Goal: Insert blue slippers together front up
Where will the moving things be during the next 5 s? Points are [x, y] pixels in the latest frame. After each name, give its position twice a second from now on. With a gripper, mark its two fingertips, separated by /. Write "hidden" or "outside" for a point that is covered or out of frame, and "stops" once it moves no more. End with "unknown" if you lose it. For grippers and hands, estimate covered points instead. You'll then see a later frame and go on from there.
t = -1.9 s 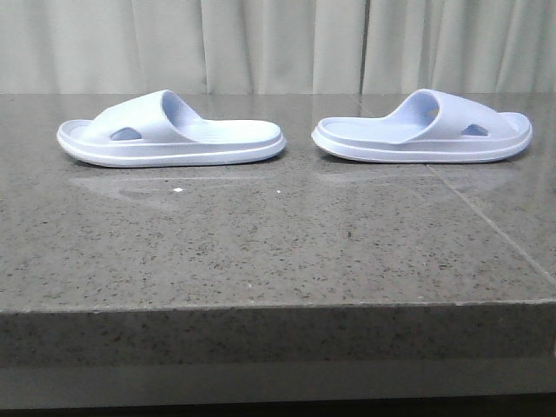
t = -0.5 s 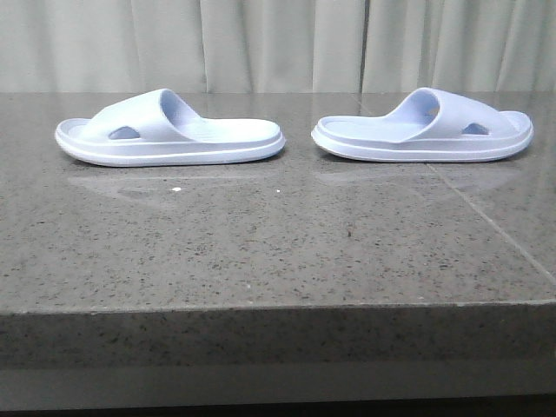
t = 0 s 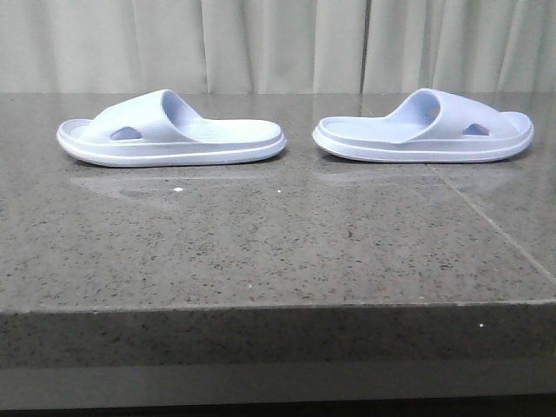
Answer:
light blue slipper: [170, 136] [170, 136] [170, 136] [170, 136] [170, 136] [170, 136] [170, 136] [170, 136] [189, 136] [189, 135] [179, 107]
left gripper: outside outside outside outside [65, 92]/[10, 145] [73, 104]/[25, 151] [74, 116]/[40, 148] [90, 117]/[63, 147] [105, 130]/[87, 142] [102, 121]/[85, 132] [94, 84]/[78, 98]

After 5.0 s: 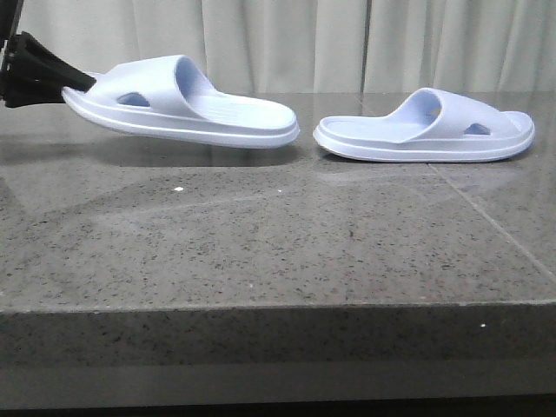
light blue slipper: [179, 107] [182, 110] [182, 111] [182, 112] [182, 112] [182, 112] [180, 112] [182, 99] [187, 76] [215, 74] [217, 94]
light blue slipper: [425, 132] [425, 132] [425, 132] [425, 132] [425, 132] [422, 131] [412, 131] [404, 87] [354, 62] [299, 48] [281, 63]
left gripper: [94, 84]/[78, 98] [96, 85]/[80, 100] [96, 85]/[80, 100] [96, 85]/[80, 100] [96, 85]/[80, 100] [96, 85]/[80, 100] [95, 85]/[79, 100] [97, 77]/[81, 92] [103, 56]/[90, 70] [132, 51]/[118, 66] [140, 60]/[127, 74]
right gripper: outside outside outside [533, 82]/[554, 111] [522, 106]/[552, 129] [494, 109]/[528, 133] [487, 110]/[508, 127] [486, 67]/[504, 84] [439, 40]/[455, 59] [382, 32]/[398, 50] [354, 42]/[371, 56]

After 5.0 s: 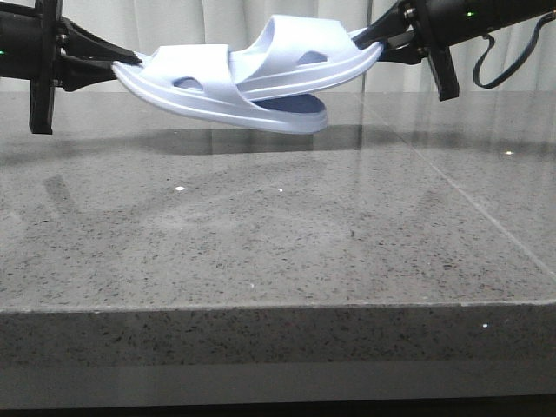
light blue slipper: [217, 94] [231, 98] [234, 117] [228, 137] stops
light blue slipper: [281, 63] [295, 67] [297, 85] [290, 100] stops
left gripper: [140, 60]/[127, 74] [151, 69]/[137, 83] [148, 83]/[133, 104] [102, 88]/[88, 108] [50, 51]/[38, 67] outside outside outside outside outside outside
right gripper: [354, 42]/[371, 56] [363, 42]/[383, 69] [381, 51]/[399, 84] [414, 60]/[427, 83] [467, 40]/[479, 55] [523, 12]/[533, 27] outside outside outside outside outside

